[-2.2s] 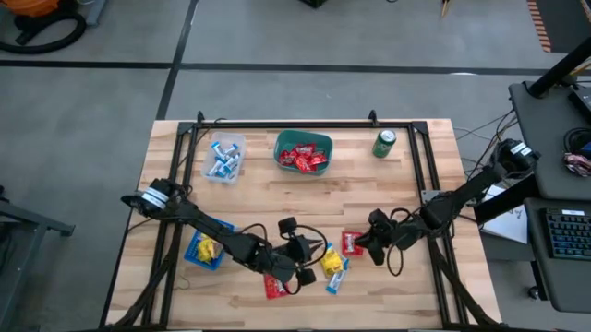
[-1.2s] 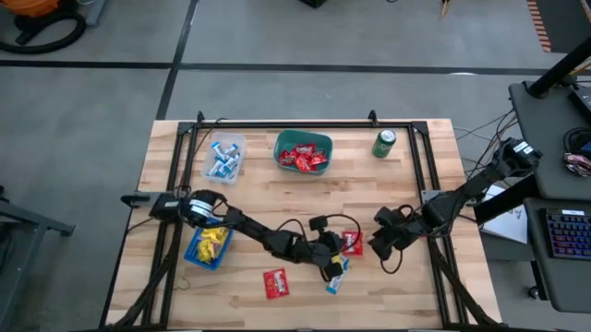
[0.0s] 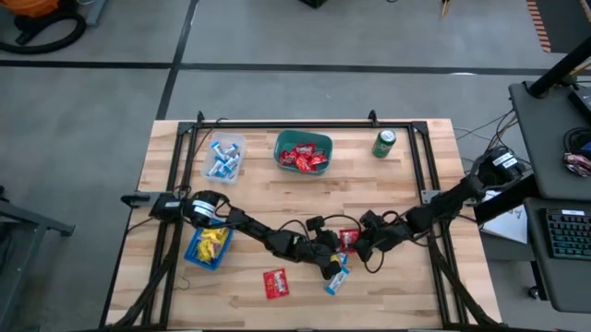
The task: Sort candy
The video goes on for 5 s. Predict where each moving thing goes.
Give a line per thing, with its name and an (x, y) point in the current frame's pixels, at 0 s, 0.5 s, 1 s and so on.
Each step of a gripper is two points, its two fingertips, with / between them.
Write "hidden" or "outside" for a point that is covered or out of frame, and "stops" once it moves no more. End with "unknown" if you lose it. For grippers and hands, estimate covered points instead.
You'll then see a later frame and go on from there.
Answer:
red candy packet: (350, 241) (349, 240) (349, 240) (345, 234) (339, 232) (331, 237) (329, 238) (319, 218) (303, 186) (303, 155) (302, 147)
robot's left gripper: (340, 241)/(340, 241) (341, 241)/(341, 241) (341, 242)/(341, 242) (334, 235)/(334, 235) (316, 237)/(316, 238) (318, 229)/(321, 242) (324, 232)/(326, 242) (323, 228)/(323, 229) (309, 184)/(309, 184) (305, 151)/(305, 151) (302, 143)/(302, 143)
robot's right gripper: (348, 245)/(353, 238) (345, 245)/(351, 238) (348, 241)/(349, 241) (345, 230)/(345, 230) (336, 232)/(336, 231) (326, 238)/(326, 238) (325, 239)/(325, 239) (325, 242)/(326, 233) (335, 224)/(338, 213) stops

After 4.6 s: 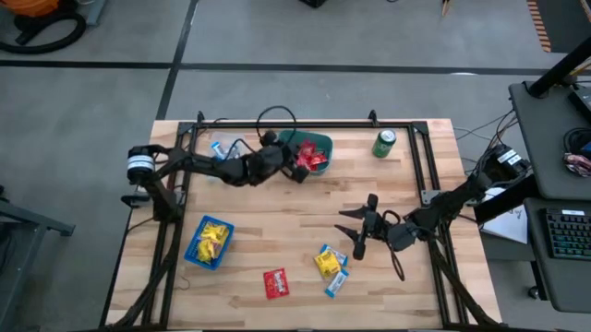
red candy packet: (303, 149) (302, 147) (296, 147) stops
robot's left gripper: (303, 145)/(303, 145) (302, 142)/(302, 143) (299, 144)/(303, 147) (297, 174)/(298, 176) (296, 166)/(296, 166) (303, 168)/(303, 168) (304, 170)/(304, 170) (296, 164)/(296, 164) (297, 162)/(297, 162) (305, 193)/(305, 193) (299, 247)/(299, 247)
robot's right gripper: (335, 225)/(339, 213) (335, 222)/(338, 211) (335, 222)/(338, 211) (335, 222)/(339, 211) (335, 221)/(338, 211) (335, 221)/(339, 210) (335, 221)/(339, 211) (335, 221)/(339, 210) (335, 221)/(339, 211) (334, 231)/(336, 220) (334, 254)/(334, 244)

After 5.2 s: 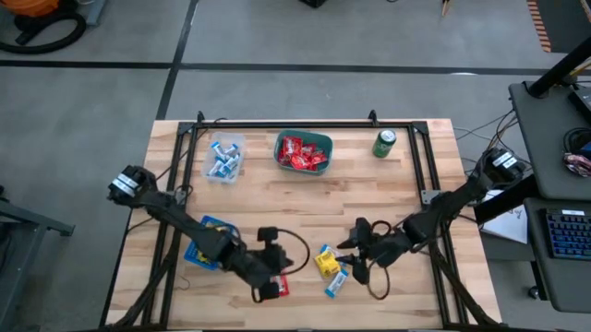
blue and white candy bar: (334, 255) (334, 255) (334, 255) (334, 255) (334, 255) hidden hidden (332, 247) (330, 251) (327, 257) (323, 263)
robot's left gripper: (293, 262)/(293, 262) (282, 278)/(282, 278) (273, 287)/(274, 291) (270, 291)/(270, 296) (270, 291)/(270, 296) (270, 290)/(271, 296) (273, 284)/(274, 289) (274, 279)/(273, 285) (296, 260)/(296, 266) (310, 252)/(311, 266) (315, 253)/(315, 268)
robot's right gripper: (336, 259)/(337, 249) (347, 282)/(349, 272) (349, 284)/(353, 274) (348, 276)/(351, 267) (339, 263)/(344, 252) (338, 258)/(341, 247) (338, 248)/(338, 246) (337, 242)/(337, 242) (324, 255)/(324, 255) (319, 263)/(319, 263) (319, 268)/(318, 267)

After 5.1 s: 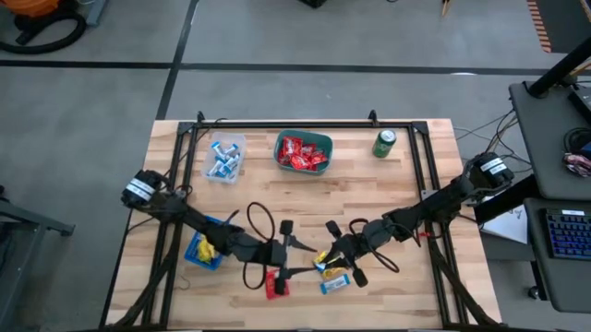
blue and white candy bar: (322, 265) (321, 264) (321, 264) (322, 264) (322, 266) (288, 232) (231, 175) hidden hidden (223, 148) (223, 148)
robot's left gripper: (317, 253)/(316, 269) (318, 260)/(316, 271) (319, 260)/(317, 268) (319, 264)/(317, 271) (326, 270)/(326, 271) (322, 262)/(322, 262) (255, 180)/(255, 180) (228, 143)/(229, 143) (223, 138)/(229, 142) (261, 183)/(266, 189) (276, 235)/(279, 243)
robot's right gripper: (319, 268)/(318, 267) (318, 267)/(318, 266) (318, 267)/(318, 265) (318, 267)/(318, 265) (319, 267)/(318, 266) (319, 265)/(316, 256) (316, 244)/(316, 229) (315, 243)/(315, 227) (315, 241)/(315, 226) (319, 249)/(320, 236) (329, 252)/(332, 240)

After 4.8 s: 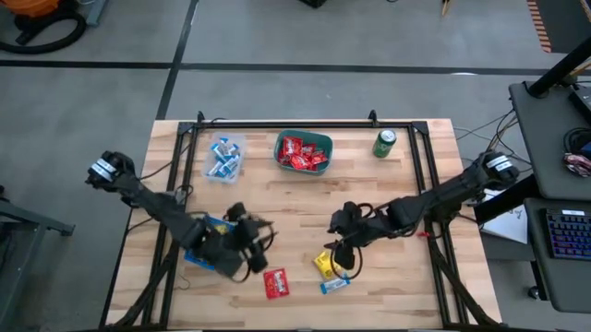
yellow candy packet: (327, 264) (327, 264) (327, 264) (326, 263) (324, 258) (319, 246) (313, 250) (308, 251) (283, 247) (211, 241) (214, 236)
robot's left gripper: (273, 221)/(277, 229) (281, 244)/(284, 253) (289, 254)/(292, 263) (289, 257)/(292, 265) (289, 256)/(292, 265) (290, 254)/(294, 264) (302, 246)/(309, 259) (306, 248)/(308, 251) (296, 248)/(296, 248) (229, 248)/(229, 248) (211, 249)/(211, 249)
robot's right gripper: (325, 245)/(328, 233) (337, 266)/(341, 254) (342, 279)/(348, 268) (327, 269)/(332, 258) (326, 260)/(328, 257) (323, 246)/(324, 245) (313, 253)/(313, 252) (313, 252)/(313, 251) (314, 256)/(316, 244) stops

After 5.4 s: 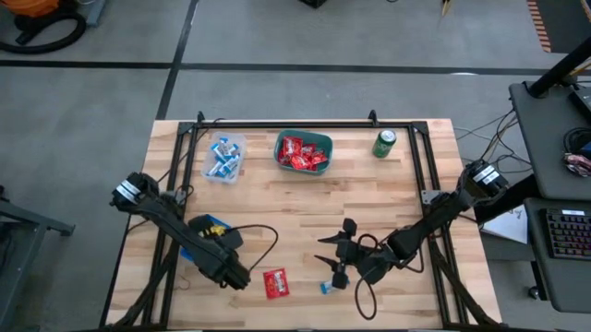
robot's left gripper: (210, 243)/(210, 243) (208, 230)/(208, 230) (212, 228)/(215, 235) (212, 233)/(215, 242) (227, 232)/(228, 233) (210, 234)/(210, 234) (200, 240)/(200, 240) (231, 239)/(231, 239) (215, 235)/(215, 235) (204, 234)/(204, 234) (199, 241)/(199, 241)

